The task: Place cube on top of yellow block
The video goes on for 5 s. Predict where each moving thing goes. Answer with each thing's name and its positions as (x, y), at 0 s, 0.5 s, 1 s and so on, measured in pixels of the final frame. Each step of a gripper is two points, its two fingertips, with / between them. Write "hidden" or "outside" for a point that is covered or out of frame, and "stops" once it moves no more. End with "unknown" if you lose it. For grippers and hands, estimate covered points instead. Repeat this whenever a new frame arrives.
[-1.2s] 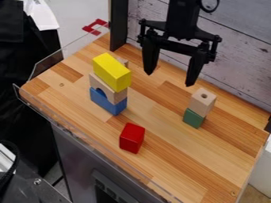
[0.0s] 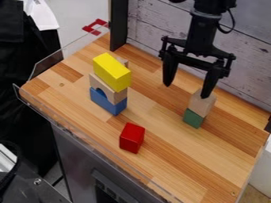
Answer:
wooden cube with hole: (202, 103) (203, 103) (202, 103) (203, 103) (203, 94) (194, 55) (144, 23) (122, 41) (113, 51) (114, 57) (115, 59)
black robot gripper: (167, 86)/(205, 98) (172, 92)/(209, 105) (180, 102)/(216, 116) (182, 108)/(213, 119) (186, 101)/(212, 111) (176, 67)/(205, 73) (129, 39)/(160, 37) (116, 59)/(142, 51) (110, 69)/(134, 58) (112, 74)/(134, 63) (107, 73)/(136, 60)

